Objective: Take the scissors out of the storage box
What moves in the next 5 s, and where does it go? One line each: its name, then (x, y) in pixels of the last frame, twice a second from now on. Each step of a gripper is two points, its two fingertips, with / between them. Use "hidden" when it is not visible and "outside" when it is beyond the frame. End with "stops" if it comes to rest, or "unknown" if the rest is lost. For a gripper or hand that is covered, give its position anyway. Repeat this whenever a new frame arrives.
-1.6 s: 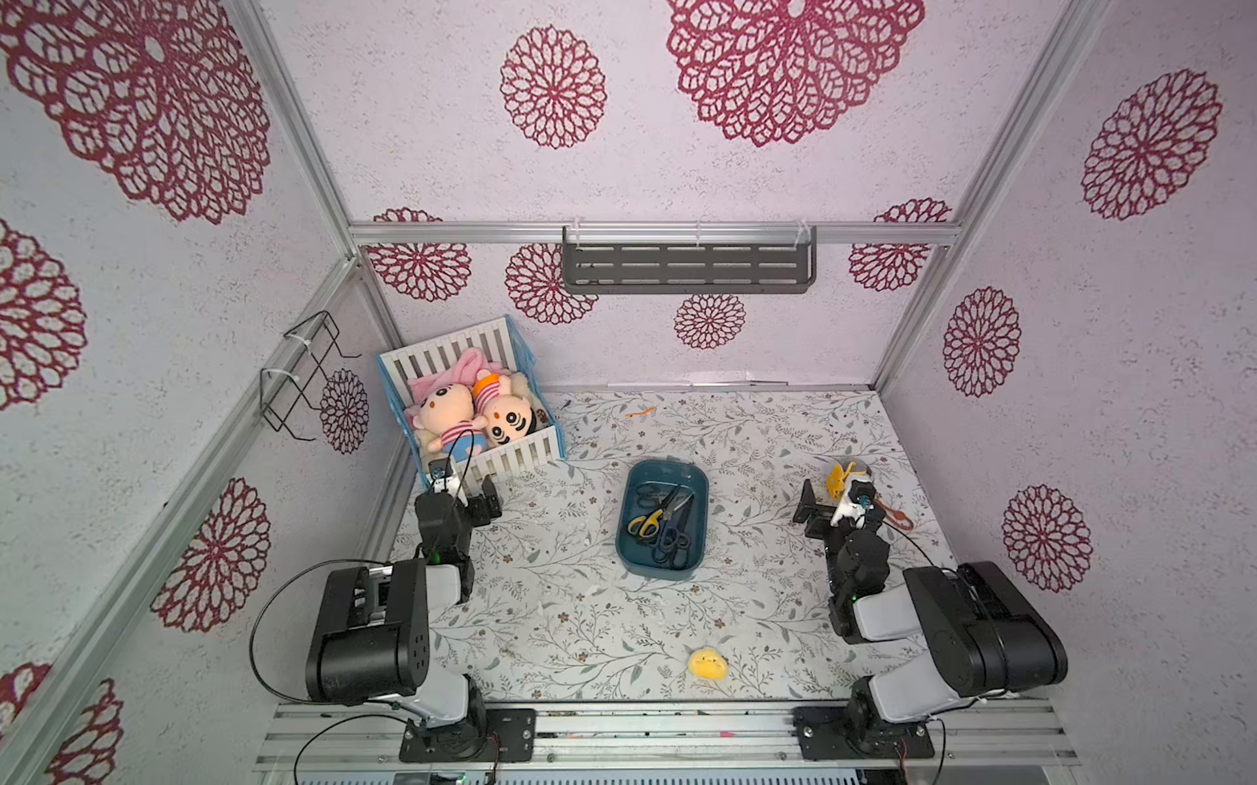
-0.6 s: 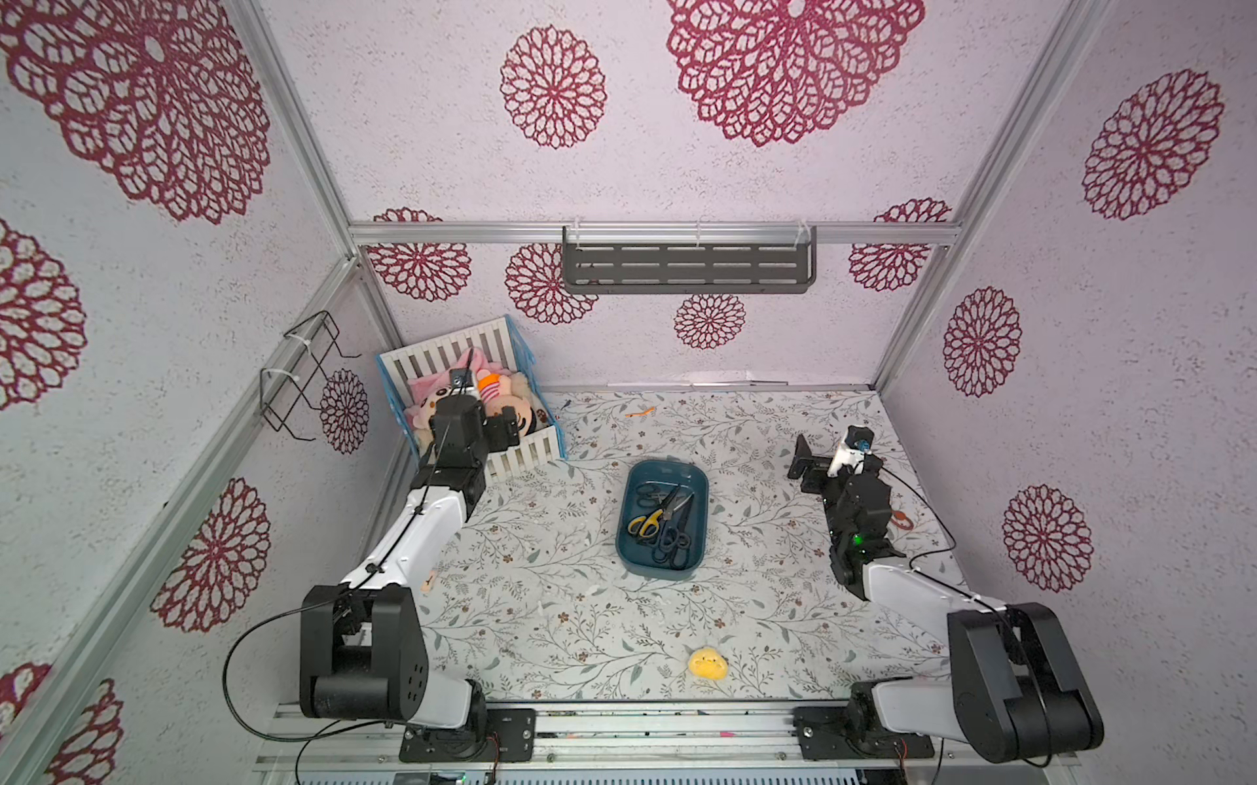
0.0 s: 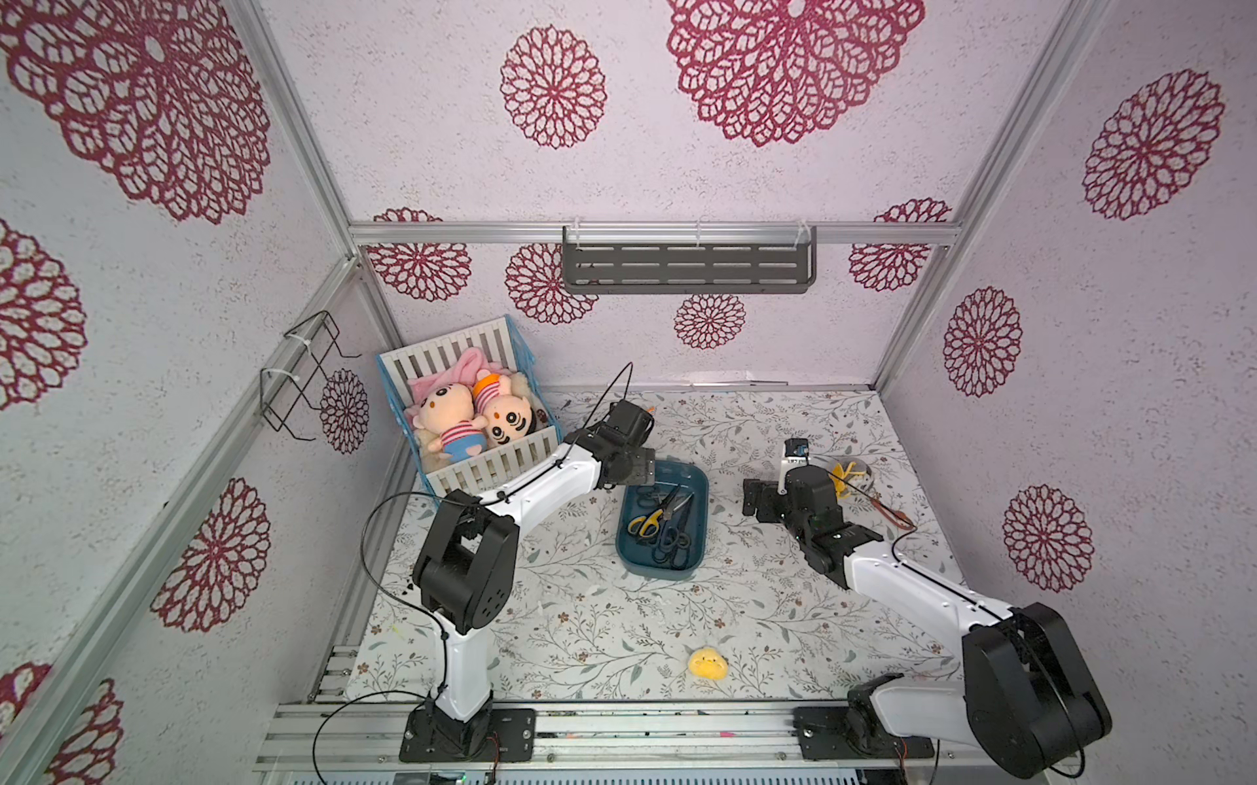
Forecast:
teal storage box: (664, 518) (666, 514) (668, 510) (659, 479) (656, 467) stops
blue-handled scissors: (672, 536) (676, 532) (680, 528) (673, 498) (670, 487) stops
yellow-handled scissors: (654, 516) (656, 514) (658, 512) (648, 481) (644, 471) stops
robot's left gripper: (604, 470)/(645, 469) (619, 492)/(641, 491) (627, 492)/(628, 492) (610, 453)/(622, 449) (580, 441)/(604, 434) (571, 462)/(596, 456) (566, 461)/(592, 455) (556, 453)/(581, 446) stops
robot's right gripper: (745, 483)/(791, 485) (743, 467)/(787, 469) (724, 465)/(767, 464) (671, 463)/(701, 458) (635, 456)/(651, 454) (635, 466)/(650, 465) (644, 475)/(656, 474) (650, 474)/(652, 474) (650, 468)/(651, 467) stops

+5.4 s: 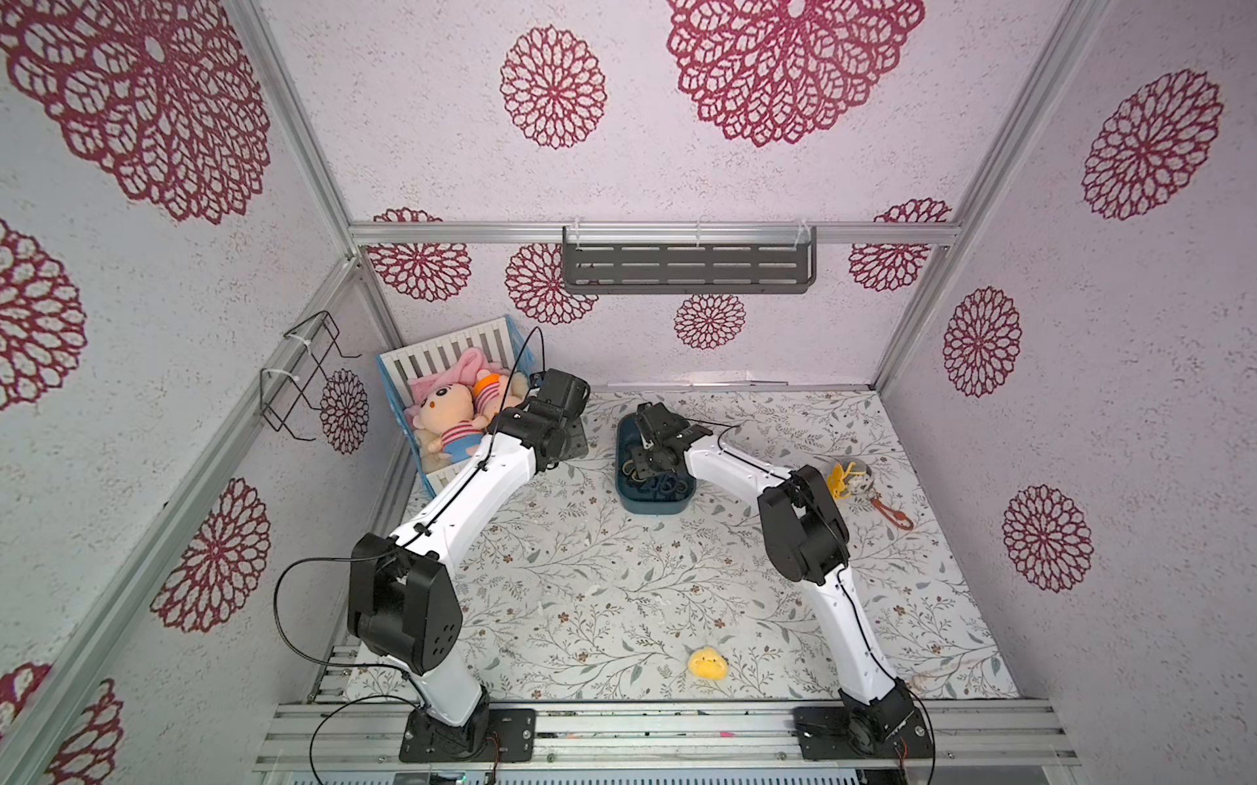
blue-handled scissors: (664, 479) (664, 479) (664, 479) hidden (683, 472) (731, 488) (747, 534) stops
robot's left gripper: (547, 446)/(573, 440) (552, 438)/(578, 432) (550, 441)/(576, 436) (546, 443)/(573, 438) (549, 439)/(575, 434) (609, 433)/(633, 433) (633, 453)/(655, 454) (641, 468)/(655, 469) (648, 476)/(659, 476) stops
robot's right gripper: (642, 463)/(657, 459) (648, 455)/(668, 453) (646, 483)/(666, 484) (655, 488)/(662, 490) (655, 449)/(662, 450) (737, 499)/(745, 501) (740, 546)/(750, 548) (737, 511)/(758, 515) (737, 504)/(758, 507) (743, 508)/(764, 512) (747, 504)/(769, 509)

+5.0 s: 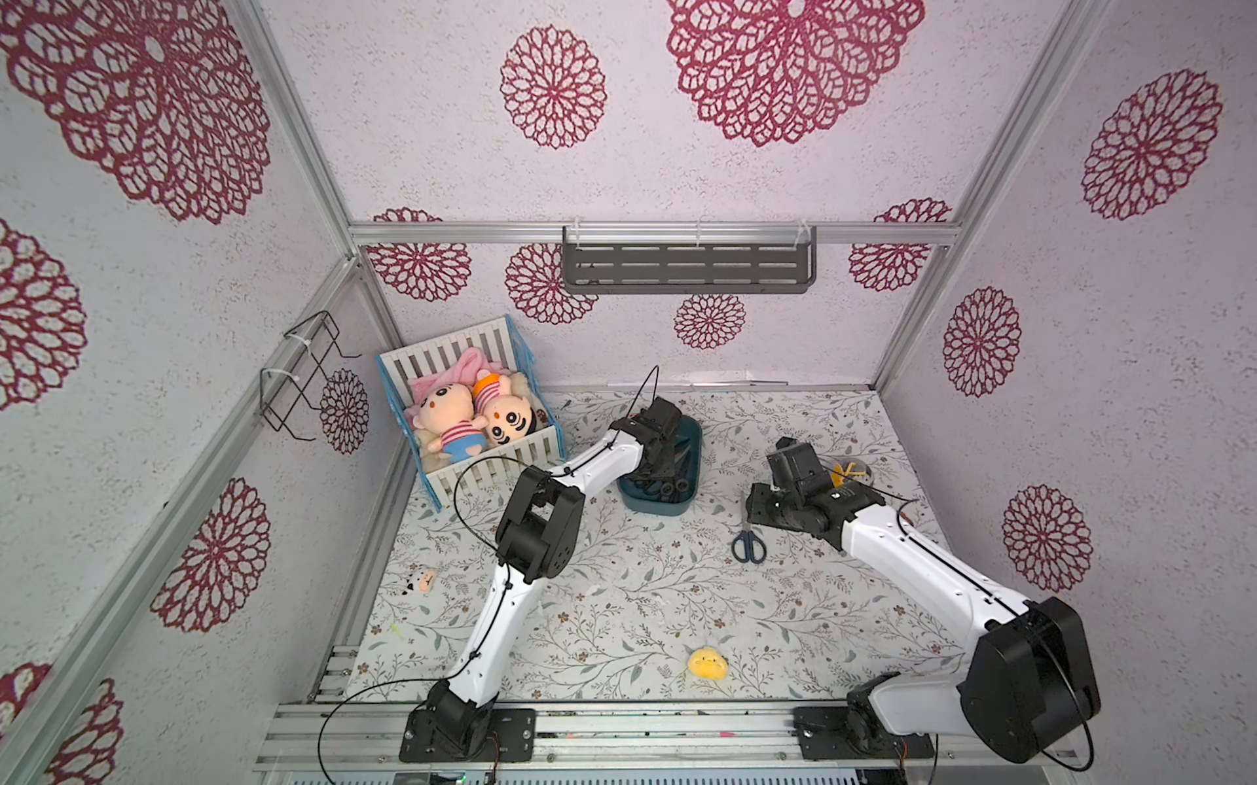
yellow-handled scissors: hidden (657, 419) (601, 436) hidden hidden (579, 524) stops
small black scissors: (666, 475) (666, 475) (666, 475) (666, 475) hidden hidden hidden (682, 461) (740, 487) (776, 523) (780, 528)
robot's left gripper: (656, 473)/(658, 473) (654, 435)/(656, 435) (600, 480)/(602, 479) (578, 526)/(579, 525) (582, 533)/(593, 522) (570, 497)/(584, 486) (562, 495)/(576, 485) (577, 464)/(592, 456) (621, 454)/(637, 449) (637, 447)/(655, 443) (646, 445)/(664, 441)
robot's right gripper: (747, 504)/(769, 509) (737, 503)/(759, 506) (675, 465)/(695, 466) (651, 478)/(670, 479) (656, 492)/(674, 493) (666, 485)/(684, 487) (669, 483)/(675, 483) (659, 445)/(665, 446) (725, 477)/(732, 479) (776, 540)/(783, 542) (771, 543)/(793, 545)

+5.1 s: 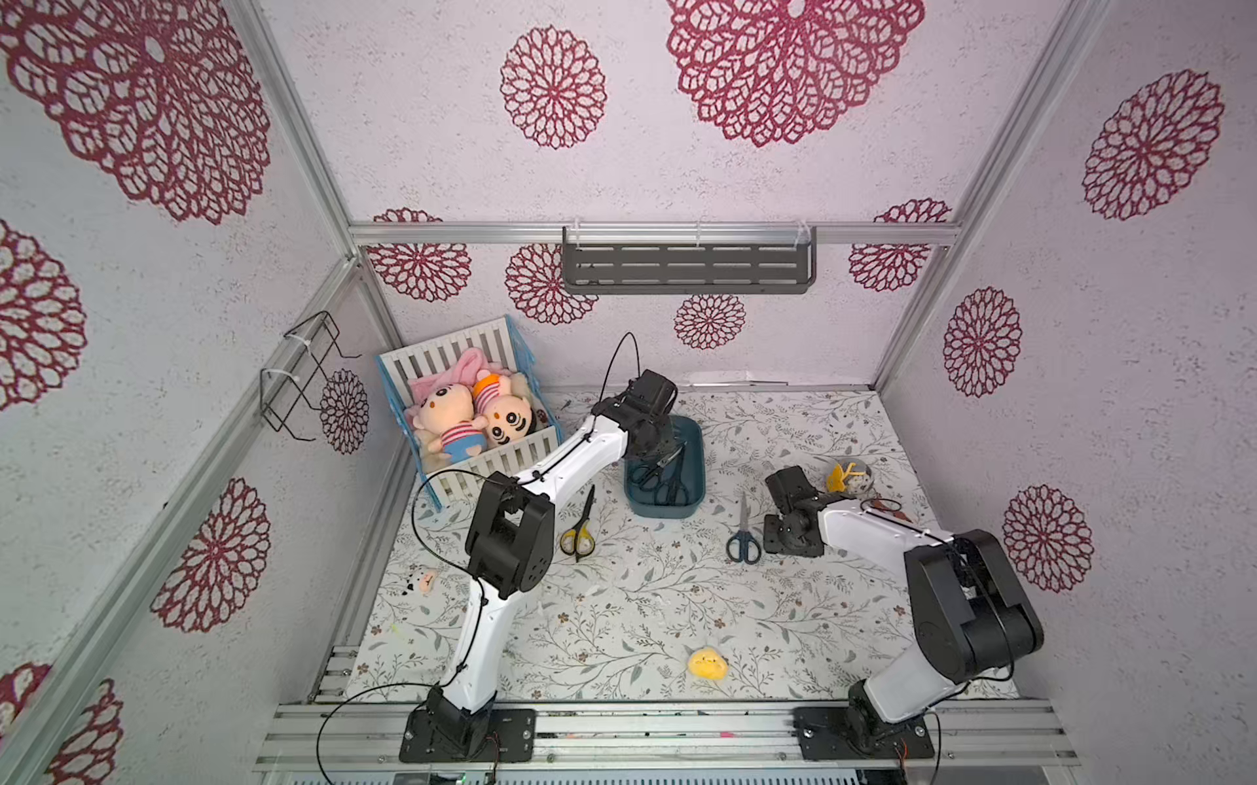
black-handled scissors with silver blades: (658, 471) (658, 471) hidden hidden hidden (632, 447) (588, 484) (536, 528) stops
robot's left gripper: (648, 446)/(666, 442) (646, 466)/(663, 465) (639, 478)/(656, 479) (650, 484)/(664, 485) (656, 484)/(662, 484) (652, 431)/(658, 430) (559, 522)/(565, 520) (534, 547)/(540, 547) (533, 542)/(546, 541) (544, 497)/(559, 495) (550, 497)/(564, 495)
robot's right gripper: (773, 542)/(796, 544) (763, 481)/(789, 485) (752, 482)/(778, 485) (743, 478)/(768, 481) (740, 472)/(766, 474) (707, 464)/(732, 464) (655, 462)/(678, 459) (642, 458)/(665, 456) stops

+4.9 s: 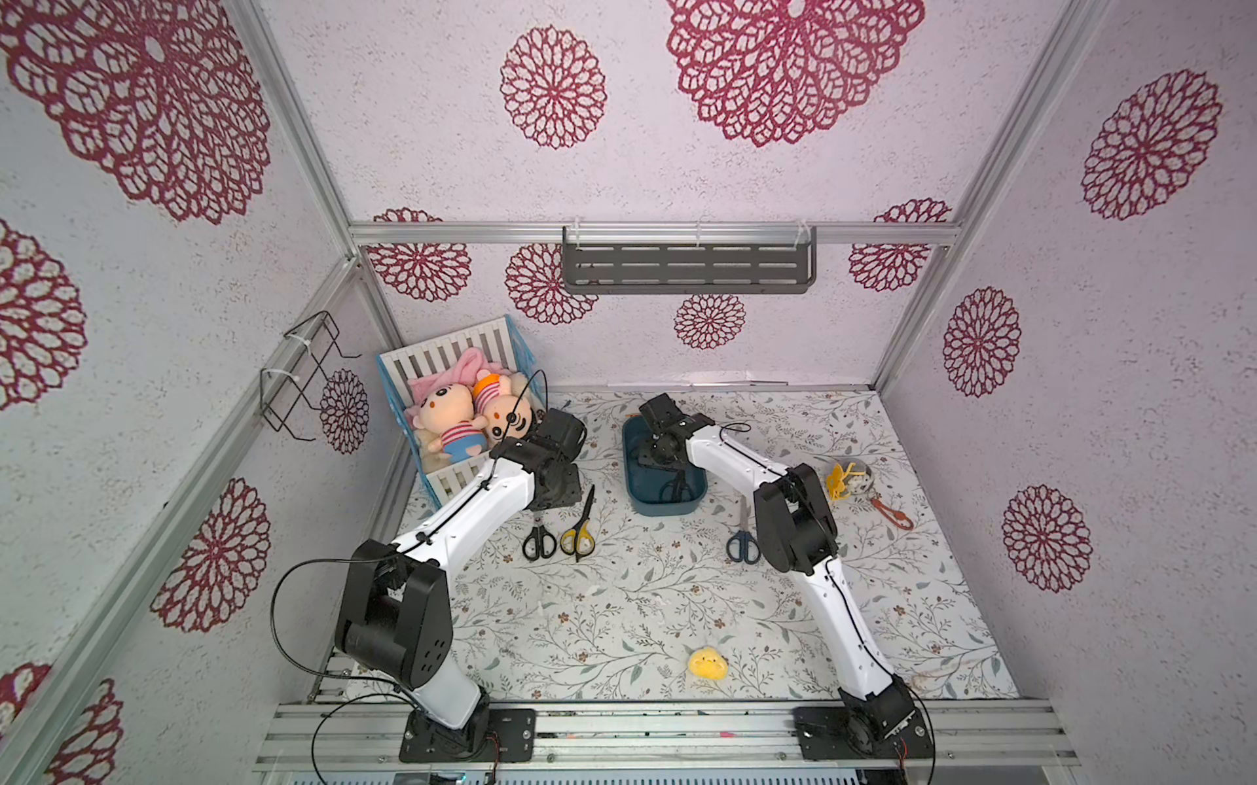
robot's left gripper: (550, 497)/(564, 495) (553, 491)/(567, 489) (554, 479)/(568, 478) (558, 474)/(573, 473) (612, 460)/(628, 458) (623, 467)/(634, 466) (597, 458)/(617, 454) (593, 461)/(612, 457) (580, 465)/(600, 460) (574, 460)/(593, 455) (574, 454)/(593, 448)
robot's right gripper: (647, 457)/(660, 459) (651, 456)/(663, 458) (661, 459)/(673, 460) (663, 456)/(665, 456) (675, 445)/(675, 445) (675, 438)/(682, 439) (646, 444)/(660, 447) (646, 458)/(661, 462) (649, 454)/(664, 460) (661, 461)/(674, 462) (660, 458)/(667, 459)

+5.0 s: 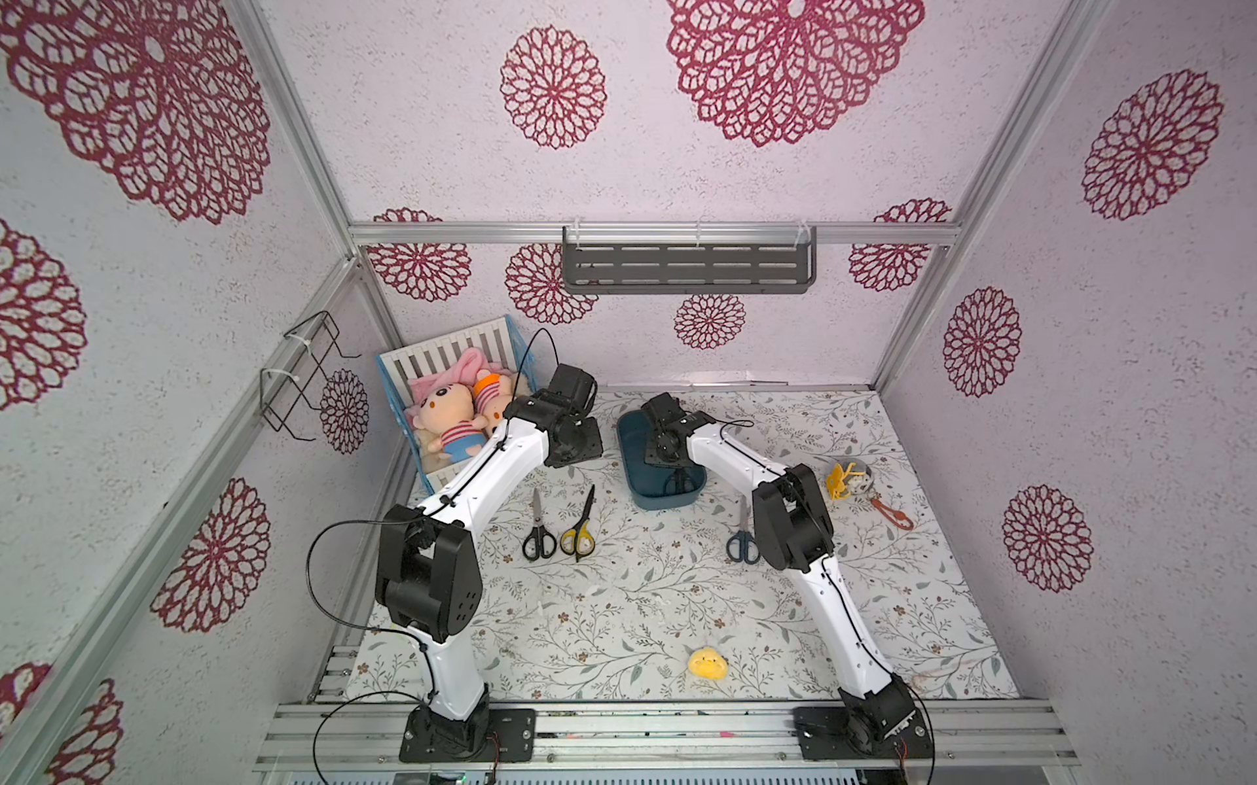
robot's left gripper: (574, 454)/(593, 448) (591, 452)/(609, 447) (601, 447)/(620, 441) (598, 463)/(616, 458) (592, 460)/(610, 455) (588, 460)/(606, 455) (583, 458)/(601, 452) (582, 451)/(600, 445) stops

